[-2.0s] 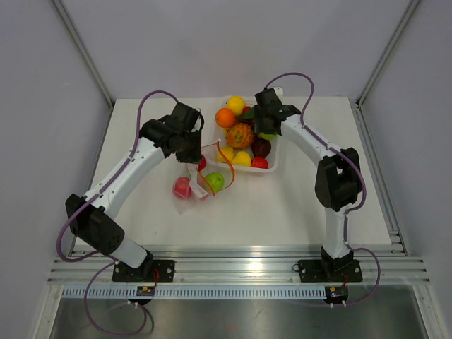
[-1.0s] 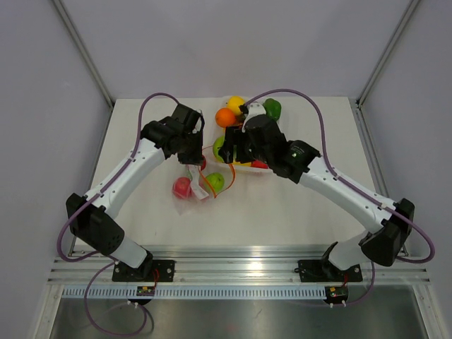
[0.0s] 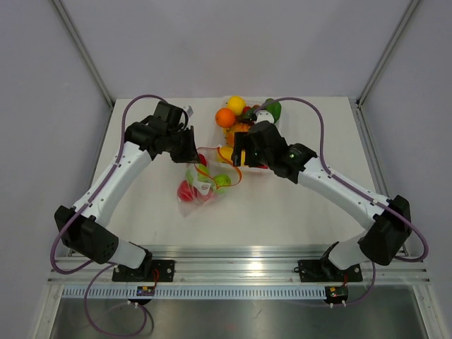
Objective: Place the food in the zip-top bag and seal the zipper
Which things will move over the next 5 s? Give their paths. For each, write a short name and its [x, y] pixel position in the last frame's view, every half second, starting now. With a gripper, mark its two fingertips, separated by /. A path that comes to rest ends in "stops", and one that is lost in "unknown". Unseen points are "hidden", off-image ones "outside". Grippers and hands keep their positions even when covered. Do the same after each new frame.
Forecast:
orange: [225, 118] [225, 118] [225, 118] [225, 118] [225, 118] [226, 118] [226, 118] [226, 123] [225, 132] [222, 152] [219, 172]
green apple: [221, 184] [220, 183] [220, 177] [216, 172] stops
pink peach: [187, 191] [186, 193] [197, 196] [196, 194] [196, 194] [196, 194] [196, 194] [196, 193] stops
pink peach: [205, 194] [206, 196] [217, 195] [215, 191] [215, 191] [216, 192] [216, 192] [216, 192] [215, 193] [213, 194] [211, 195]
robot's left gripper: [200, 160]/[200, 160] [195, 158]/[195, 158] [191, 161]/[191, 161] [184, 159]/[184, 159] [185, 159]/[185, 159] [187, 160]/[187, 160] [187, 160]/[187, 160] [189, 158]/[189, 158] [192, 158]/[192, 158] stops
robot's right gripper: [232, 157]/[253, 156] [234, 170]/[234, 170] [226, 161]/[240, 160] [228, 112]/[247, 114] [221, 112]/[243, 112] [219, 114]/[239, 114] [220, 118]/[234, 118] [225, 109]/[240, 108] [220, 133]/[238, 129] [209, 160]/[226, 156] [212, 163]/[233, 157]

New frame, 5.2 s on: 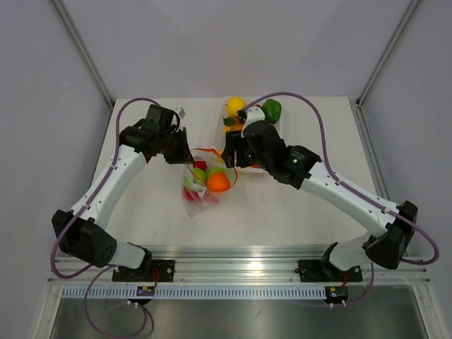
clear zip-top bag with orange zipper: [207, 180] [207, 179] [208, 176] [207, 178] [207, 180] [209, 180] [209, 182] [196, 181] [185, 183] [183, 183] [197, 176]
green apple: [196, 179] [195, 179] [196, 177] [198, 181] [199, 182] [200, 181] [201, 181] [187, 179] [176, 183] [175, 184] [188, 180]
orange: [218, 182] [217, 182] [215, 188] [212, 192] [211, 195] [213, 194] [209, 194] [193, 197] [187, 200] [187, 200] [204, 189]
green apple: [215, 175] [216, 174] [218, 173] [215, 171] [214, 170] [216, 171] [216, 171] [204, 168] [192, 169] [190, 169] [199, 164]
red apple: [198, 168] [198, 167] [200, 166] [199, 168] [198, 169] [200, 169] [202, 169] [190, 164] [175, 165] [172, 166] [181, 167]
pink peach: [192, 192] [191, 191] [194, 191] [197, 190] [199, 189] [200, 188] [199, 188] [190, 185] [181, 184] [179, 185] [189, 188]
pink peach: [210, 195] [210, 194] [212, 191] [215, 188] [217, 187] [219, 187] [219, 189] [207, 187] [195, 187] [194, 186] [206, 181]
robot's left gripper: [193, 161]/[193, 161] [194, 161]/[194, 161] [198, 160]/[202, 160] [191, 143]/[195, 143] [185, 136]/[201, 135] [195, 143]/[206, 138] [206, 143]/[208, 142] [188, 145]/[188, 145] [177, 153]/[177, 153] [174, 153]/[174, 153] [164, 144]/[181, 135]
robot's right gripper: [223, 155]/[240, 151] [230, 159]/[235, 158] [226, 157]/[226, 157] [219, 153]/[219, 153] [212, 159]/[212, 159] [214, 159]/[215, 159] [214, 156]/[216, 155] [212, 167]/[233, 154] [196, 193]/[218, 181] [194, 189]/[194, 189] [211, 172]/[211, 172]

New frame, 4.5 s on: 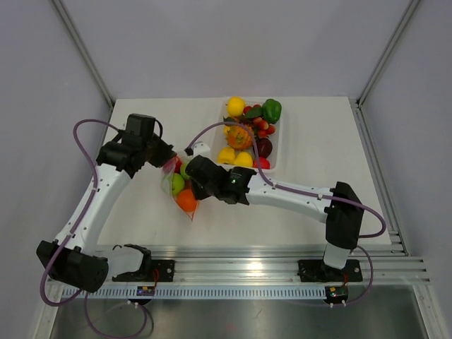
clear zip-top bag with orange zipper: [183, 183] [198, 176] [201, 181] [202, 182] [202, 181] [203, 182] [199, 178] [198, 176] [197, 179] stops
green apple: [174, 184] [188, 179] [192, 185] [194, 186] [195, 186] [196, 187] [192, 186] [190, 185] stops
orange: [187, 200] [205, 189] [207, 195] [210, 196] [212, 196] [214, 197] [214, 187] [214, 184] [212, 188] stops
green apple: [190, 169] [200, 164] [205, 171] [207, 174] [207, 173] [207, 173] [196, 167] [191, 165] [193, 166] stops
red apple: [172, 166] [182, 167] [188, 173] [189, 174] [189, 174] [189, 175] [177, 174] [173, 173] stops
pink peach: [179, 185] [190, 188] [195, 196] [196, 198] [196, 198] [197, 199] [191, 192] [188, 189] stops
pink peach: [194, 186] [207, 180] [213, 186] [215, 189] [215, 189] [215, 189] [208, 179] stops
robot's left gripper: [174, 153]/[174, 153] [164, 144]/[181, 135] [167, 142]/[186, 144] [173, 138]/[189, 143] [183, 139]/[195, 138] [195, 144]/[198, 143] [186, 144]/[188, 143] [186, 148]/[187, 147] stops
robot's right gripper: [194, 189]/[194, 189] [211, 172]/[211, 172] [212, 183]/[212, 183] [213, 183]/[213, 183] [216, 181]/[216, 181] [217, 181]/[218, 180] [210, 169]/[225, 154] [193, 164]/[207, 147] [187, 167]/[198, 152] [186, 163]/[200, 148] [179, 171]/[195, 156]

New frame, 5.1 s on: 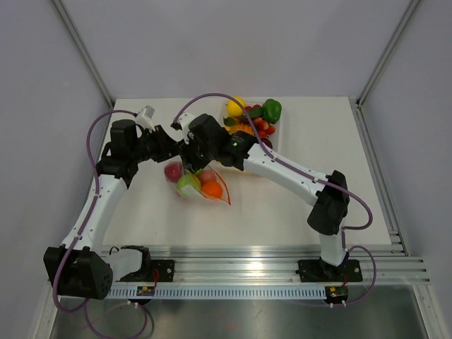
clear zip-top bag with orange zipper: [197, 181] [208, 181] [214, 182] [218, 189] [213, 187] [213, 189] [213, 189] [214, 189] [215, 189] [217, 184] [214, 178]
green apple: [189, 186] [200, 189] [209, 191] [213, 198] [211, 196] [215, 198] [213, 198] [214, 198] [215, 197] [213, 194] [210, 186]
orange: [212, 191] [224, 193] [234, 189] [239, 195] [235, 189] [236, 187] [236, 190] [235, 188] [237, 188] [239, 187] [235, 186]
green apple: [195, 167] [204, 170] [208, 170] [212, 177] [203, 177] [203, 179] [203, 179] [203, 179] [205, 178] [207, 174] [211, 167]
red apple: [174, 172] [184, 175] [188, 181] [193, 188] [187, 191] [189, 197] [188, 195] [188, 196] [189, 194] [191, 188] [191, 177]
pink peach: [186, 188] [196, 193] [201, 194] [208, 203] [201, 202] [203, 205] [203, 205] [203, 205] [204, 204] [207, 201] [208, 195]
pink peach: [207, 178] [219, 181] [224, 179] [228, 186] [221, 180] [221, 180] [222, 182] [221, 181] [223, 181] stops
robot's left gripper: [183, 149]/[186, 148] [169, 136]/[182, 140] [192, 143]/[198, 156] [201, 155]/[202, 165] [204, 163]/[204, 163] [205, 166]/[205, 166] [205, 166]/[205, 166] [205, 165]/[205, 165] [205, 166]/[205, 166] [197, 156]/[197, 156] [189, 137]/[189, 137]
robot's right gripper: [184, 166]/[193, 158] [204, 160]/[204, 160] [208, 163]/[208, 163] [210, 168]/[210, 168] [211, 168]/[211, 167] [209, 165]/[214, 156] [202, 163]/[206, 157] [202, 164]/[204, 161] [206, 164]/[206, 163] [226, 173]/[227, 172] [250, 188]/[251, 187]

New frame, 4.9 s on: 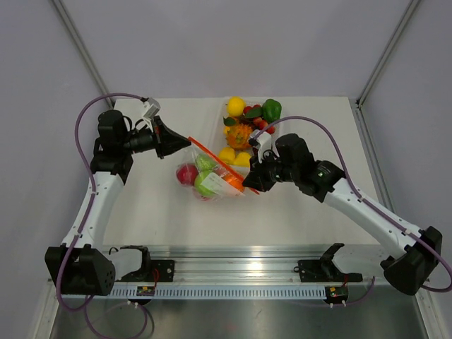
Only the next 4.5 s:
clear zip-top bag with orange zipper: [212, 174] [222, 187] [219, 184] [215, 183] [208, 196] [203, 226] [204, 234] [206, 225] [206, 205] [206, 198]
green apple: [207, 183] [218, 195] [215, 192] [211, 190] [205, 203] [202, 235] [201, 245] [203, 237] [203, 216] [203, 208]
orange: [233, 183] [242, 194] [240, 186] [229, 176] [222, 196] [222, 241] [224, 250] [226, 240] [224, 221] [223, 215]
green apple: [206, 163] [226, 179] [221, 176] [211, 174] [203, 187] [197, 214] [200, 224] [201, 216] [202, 195] [203, 188]
red apple: [187, 174] [203, 188] [199, 188] [198, 190] [194, 201] [191, 212] [194, 218] [195, 210] [198, 189] [199, 181]
pink peach: [204, 191] [217, 208] [217, 206] [221, 200] [207, 200] [192, 208] [192, 215] [193, 207] [197, 185] [198, 177]
pink peach: [222, 174] [235, 196] [233, 193] [228, 185] [222, 188] [219, 217] [221, 226] [221, 217] [221, 199] [221, 193]
green cucumber-like vegetable: hidden hidden hidden hidden [206, 187] [201, 197] [201, 205] [201, 196] [205, 176] [207, 170]
robot's left gripper: [190, 141]/[190, 141] [184, 127]/[184, 127] [182, 124]/[182, 124] [172, 114]/[172, 114] [154, 108]/[162, 108] [161, 118]/[168, 116] [167, 169]/[175, 167] [173, 186]/[180, 183] [172, 179]/[179, 177] [163, 177]/[182, 172]
robot's right gripper: [244, 183]/[245, 182] [255, 197]/[256, 196] [252, 192]/[254, 191] [235, 159]/[236, 159] [231, 199]/[245, 185] [240, 182]/[258, 173] [218, 213]/[233, 204] [222, 207]/[222, 207] [213, 178]/[219, 175] [227, 165]/[251, 159]

